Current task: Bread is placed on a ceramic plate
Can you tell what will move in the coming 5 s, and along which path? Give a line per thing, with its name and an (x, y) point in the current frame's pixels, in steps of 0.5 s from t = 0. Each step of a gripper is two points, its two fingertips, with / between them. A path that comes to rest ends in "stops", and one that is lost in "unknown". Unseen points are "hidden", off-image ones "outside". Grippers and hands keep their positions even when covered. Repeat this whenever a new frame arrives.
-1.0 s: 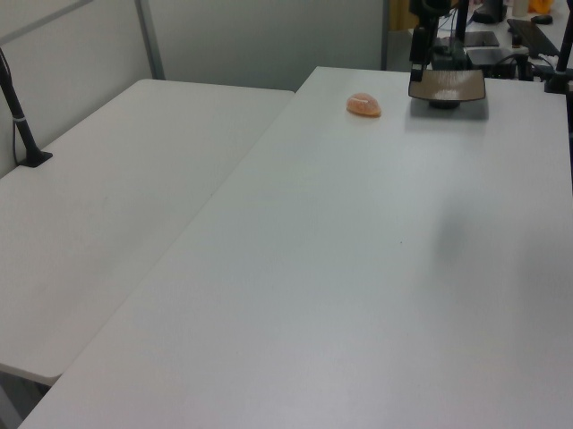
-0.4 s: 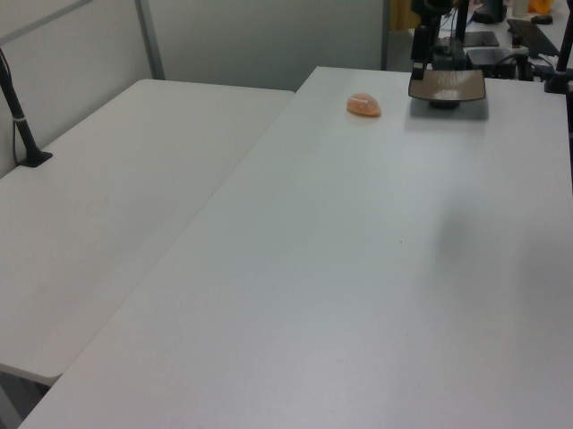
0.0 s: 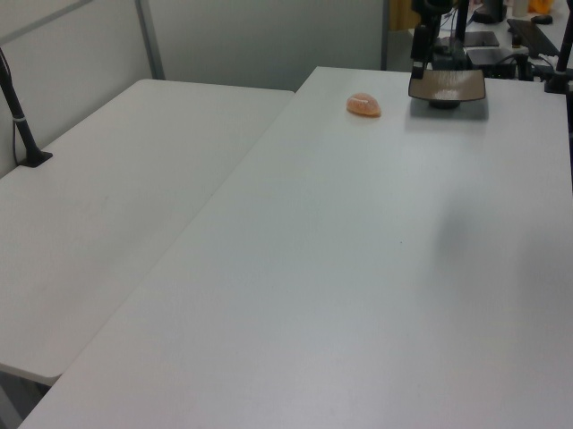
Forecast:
gripper: (427, 64)/(418, 79) (402, 54)/(389, 68) (391, 53)/(372, 67) (389, 53)/(369, 68) (379, 70)/(360, 84) (377, 86)/(358, 101) (374, 89)/(356, 104) (368, 90)/(350, 106) (370, 90)/(351, 105) (369, 97)/(353, 111) (364, 96)/(355, 104)

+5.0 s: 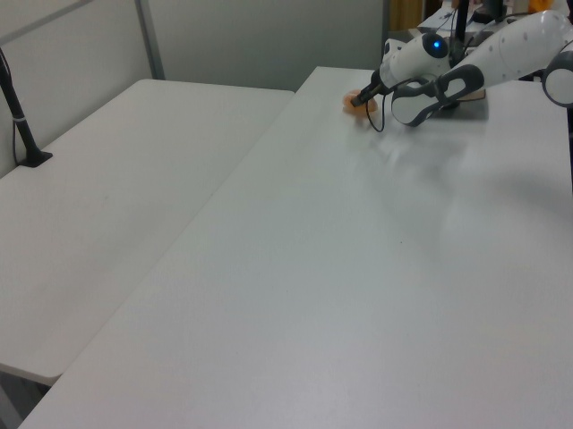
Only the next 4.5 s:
bread roll: (360, 102) (379, 69) (414, 68) (436, 78) (442, 86) stops
gripper: (364, 96)/(355, 104) (381, 57)/(370, 64) (418, 58)/(409, 67) (442, 71)/(433, 80) (448, 69)/(432, 88) (448, 69)/(432, 87) (465, 50)/(451, 64) (475, 40)/(457, 50) (467, 41)/(449, 54) (453, 56)/(438, 75)

